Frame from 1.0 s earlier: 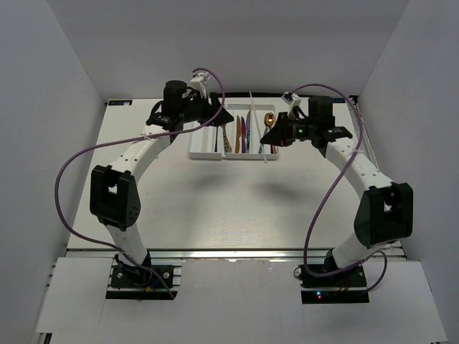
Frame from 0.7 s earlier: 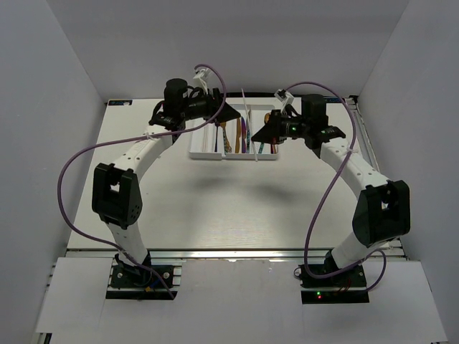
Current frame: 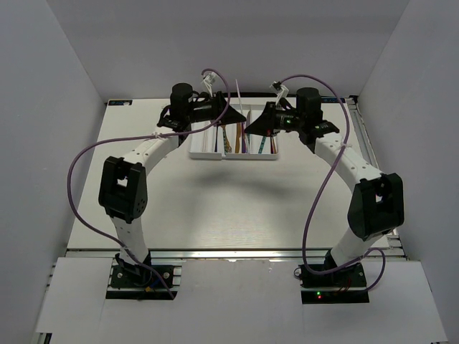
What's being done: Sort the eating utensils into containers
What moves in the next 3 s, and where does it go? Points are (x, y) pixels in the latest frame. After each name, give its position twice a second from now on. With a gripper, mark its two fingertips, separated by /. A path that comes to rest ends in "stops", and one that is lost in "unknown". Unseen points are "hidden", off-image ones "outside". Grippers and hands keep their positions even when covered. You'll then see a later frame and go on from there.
white chopstick: (242, 116) (227, 113) (201, 106) (201, 125) (200, 131) stops
robot's left gripper: (243, 119)/(246, 119) (232, 112)/(232, 112) (202, 117)/(202, 117) (202, 129)/(202, 129) (198, 133)/(209, 132) (179, 104)/(198, 105) (140, 147)/(160, 143)
robot's right gripper: (244, 130)/(244, 130) (251, 128)/(262, 127) (297, 129)/(313, 130) (299, 131)/(316, 132) (301, 132)/(318, 132) (317, 129)/(339, 125) (320, 141)/(342, 137)

